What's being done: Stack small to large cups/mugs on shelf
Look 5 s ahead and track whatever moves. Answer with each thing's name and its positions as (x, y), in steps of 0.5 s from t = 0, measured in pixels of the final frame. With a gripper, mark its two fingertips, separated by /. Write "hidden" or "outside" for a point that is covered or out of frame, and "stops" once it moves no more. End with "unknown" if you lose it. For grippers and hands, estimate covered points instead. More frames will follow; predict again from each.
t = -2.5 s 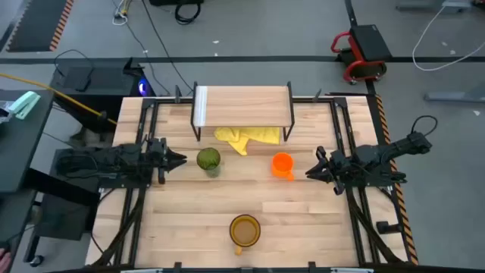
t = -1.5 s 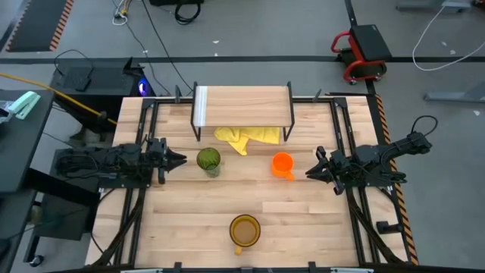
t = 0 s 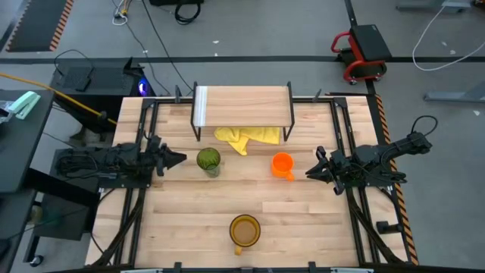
robot's right gripper: (307, 177)/(306, 174) (314, 169)/(312, 167) (336, 145)/(332, 145) (369, 123)/(365, 120) (316, 117)/(316, 114) (303, 116)/(304, 114) (299, 137)/(302, 134) (291, 160)/(295, 157) (287, 160)/(291, 158) (288, 157)/(291, 154) (290, 162)/(293, 160)

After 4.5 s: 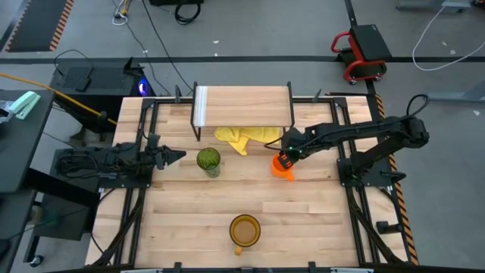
robot's right gripper: (288, 157)/(291, 154) (290, 163)/(294, 160) (288, 169)/(291, 167) (288, 168)/(292, 165) (301, 177)/(303, 175) (294, 187)/(295, 187) (292, 183)/(294, 182) (290, 185)/(292, 184) (286, 188)/(287, 187) stops

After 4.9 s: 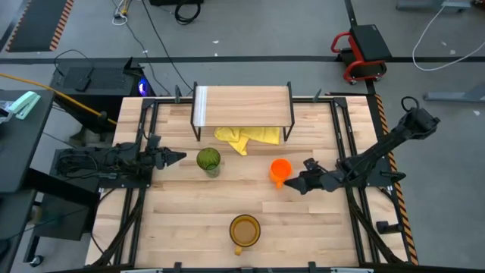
orange mug: (280, 171) (280, 171) (280, 171) (280, 171) (280, 171) (280, 171) (282, 171) (281, 172) (277, 167) (277, 142) (277, 119)
robot's right gripper: (284, 183)/(285, 182) (291, 187)/(292, 186) (291, 193)/(292, 193) (283, 187)/(286, 188) (280, 187)/(282, 187) (278, 184)/(280, 185) (278, 183)/(279, 184) (277, 184)/(277, 184) (271, 182)/(271, 182) (273, 152)/(273, 152) (274, 131)/(274, 131)

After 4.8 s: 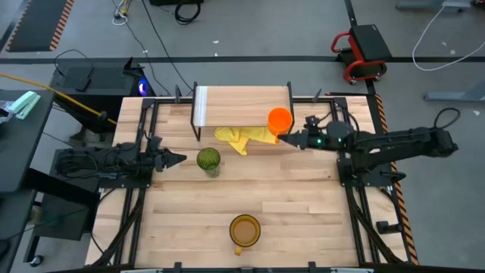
orange mug: (280, 123) (272, 114) (269, 110) (270, 112) (270, 108) (271, 104) (273, 103) (274, 102) (272, 103) stops
robot's right gripper: (278, 136)/(278, 136) (271, 122)/(271, 122) (269, 124)/(269, 124) (271, 124)/(271, 124) (268, 121)/(268, 121) (270, 114)/(270, 114) (269, 115)/(269, 115) (263, 113)/(263, 113) stops

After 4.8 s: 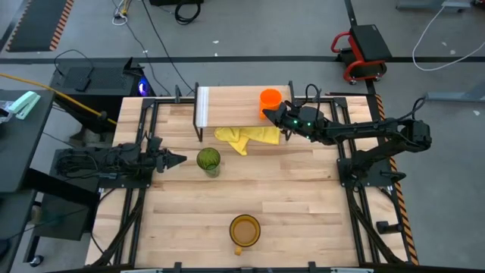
robot's left gripper: (186, 158)/(186, 158) (186, 158)/(186, 158) (186, 157)/(186, 158) (186, 158)/(186, 158) (186, 158)/(186, 158) (186, 158)/(186, 158) (184, 152)/(183, 152) (176, 129)/(175, 130) (222, 105)/(222, 105) (253, 102)/(253, 102) (246, 100)/(246, 100)
robot's right gripper: (263, 110)/(263, 110) (263, 109)/(264, 111) (264, 111)/(264, 114) (265, 114)/(267, 117) (266, 116)/(267, 119) (266, 119)/(269, 122) (265, 131)/(267, 133) (277, 127)/(278, 127) (290, 123)/(290, 123) (292, 106)/(292, 106) (281, 111)/(281, 111)

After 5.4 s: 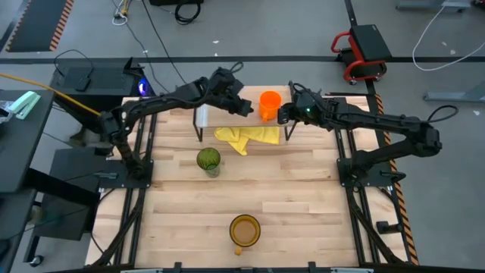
robot's left gripper: (252, 110)/(252, 110) (261, 115)/(261, 115) (264, 119)/(264, 119) (266, 117)/(266, 117) (261, 117)/(261, 117) (252, 110)/(252, 110) (254, 106)/(254, 106) (256, 105)/(256, 105) (257, 104)/(257, 104) (258, 107)/(259, 107) (248, 105)/(248, 105)
robot's right gripper: (282, 108)/(282, 108) (281, 107)/(281, 107) (281, 106)/(281, 106) (281, 105)/(281, 105) (290, 103)/(290, 103) (290, 103)/(290, 103) (289, 103)/(289, 103) (289, 102)/(289, 102) (288, 102)/(288, 102) (288, 103)/(288, 103) (293, 107)/(293, 107)

